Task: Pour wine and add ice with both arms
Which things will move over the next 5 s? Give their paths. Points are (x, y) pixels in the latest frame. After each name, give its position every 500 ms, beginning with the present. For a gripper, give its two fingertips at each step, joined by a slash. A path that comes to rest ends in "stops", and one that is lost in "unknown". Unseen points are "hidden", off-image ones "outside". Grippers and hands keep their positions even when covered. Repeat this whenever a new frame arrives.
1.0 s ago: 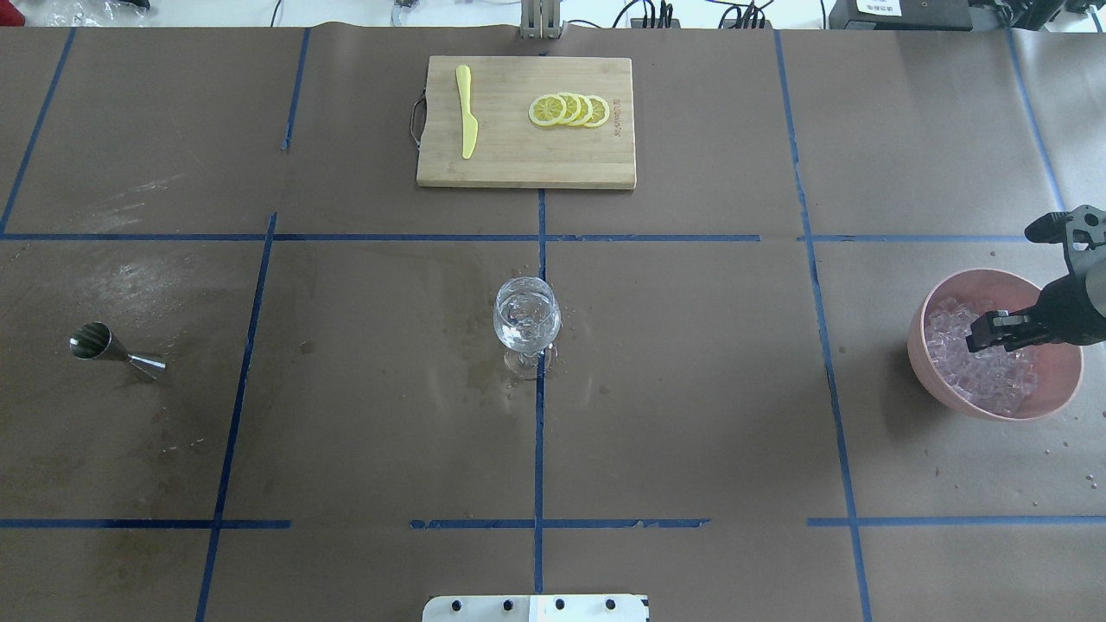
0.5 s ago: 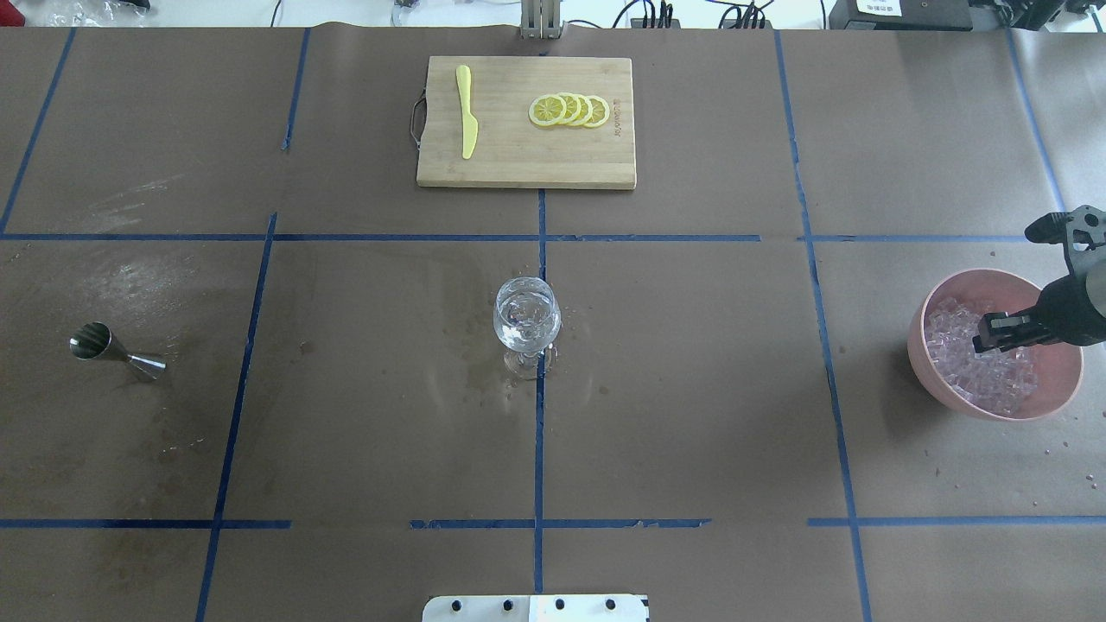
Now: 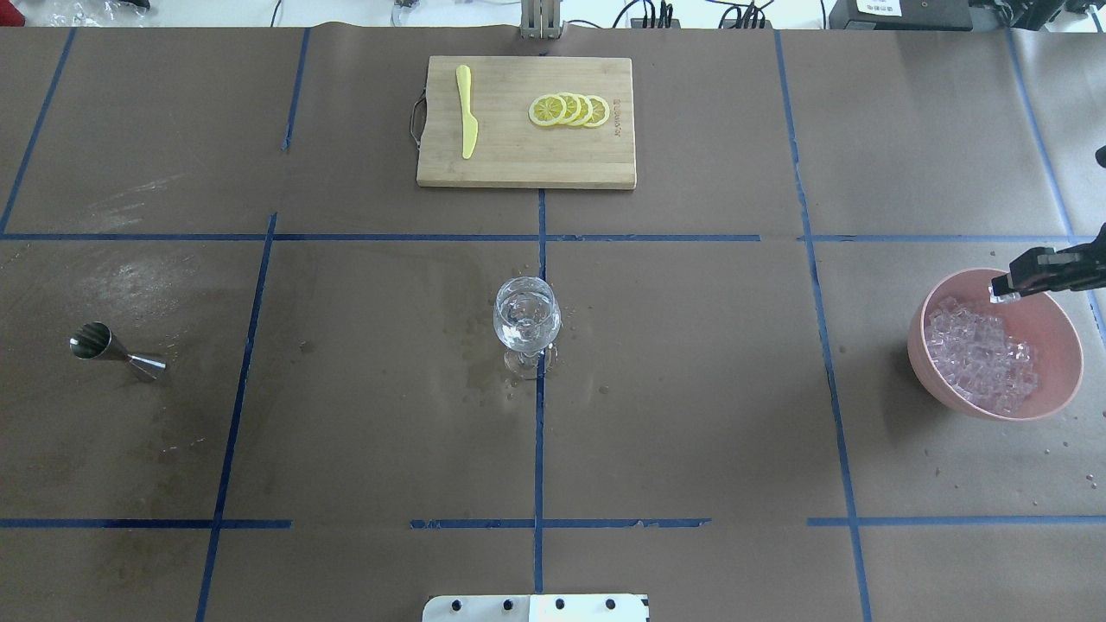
clear ice cube: (1002, 297) (850, 276) (699, 255) (597, 258) (537, 282) (514, 293) (525, 318) stops
robot's right gripper: (992, 293)/(1008, 294) (898, 205)/(913, 210) (681, 220)/(697, 228) (529, 252)/(547, 261) (515, 270)/(533, 279) (514, 279)/(533, 289) (508, 265)/(572, 299) (680, 217)/(745, 244) (897, 165)/(963, 171) (1070, 156)/outside outside

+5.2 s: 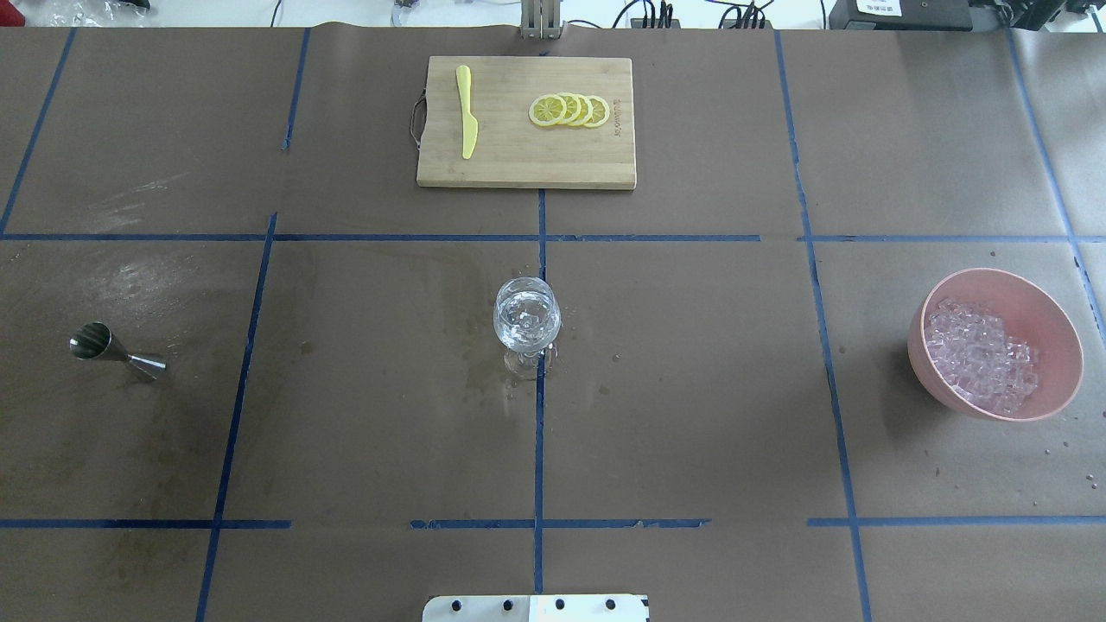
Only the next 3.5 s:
robot's right gripper: outside outside outside (1097, 192)/outside outside outside outside outside

